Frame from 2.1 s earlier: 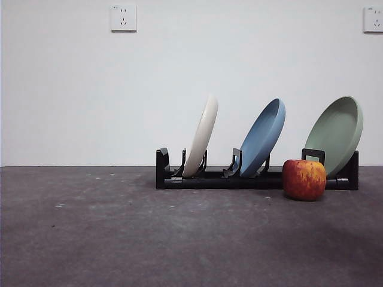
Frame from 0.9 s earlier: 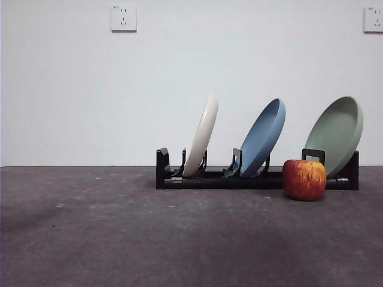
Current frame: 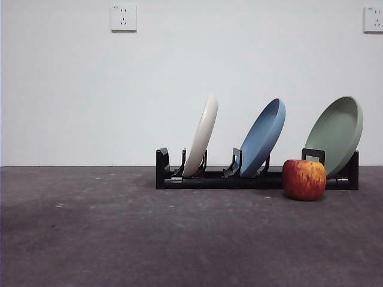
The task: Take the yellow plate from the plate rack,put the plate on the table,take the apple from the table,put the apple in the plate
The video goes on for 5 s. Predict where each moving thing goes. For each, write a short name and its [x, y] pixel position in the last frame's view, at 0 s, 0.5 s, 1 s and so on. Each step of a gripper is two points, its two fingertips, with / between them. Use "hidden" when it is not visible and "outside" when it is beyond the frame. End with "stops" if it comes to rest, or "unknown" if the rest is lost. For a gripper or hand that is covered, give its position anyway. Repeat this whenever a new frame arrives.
pale yellow plate: [200, 136] [200, 136] [200, 136] [200, 136] [200, 136] [200, 126] [188, 98] [189, 118] [196, 199] [204, 210] [204, 210]
left gripper: outside outside [149, 49]/[179, 28] [194, 115]/[229, 103] [203, 118]/[221, 114] [207, 99]/[216, 100] [200, 70]/[210, 74] [215, 106]/[222, 112] [226, 210]/[236, 211] [238, 211]/[266, 206] outside

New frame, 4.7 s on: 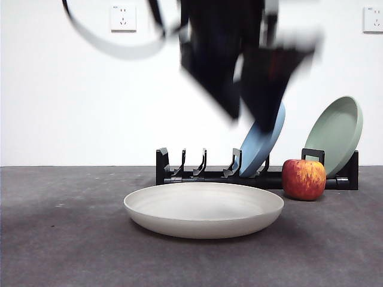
red and yellow apple: [304, 180] [304, 180] [304, 180] [304, 180] [299, 144] [242, 174] [214, 191] stops
right gripper: outside [316, 92]/[370, 116] [295, 143]/[347, 153] [280, 185]/[325, 183] [275, 146]/[317, 146] [216, 180]/[262, 173] [187, 199]/[236, 189] [197, 146]/[250, 149] outside outside outside

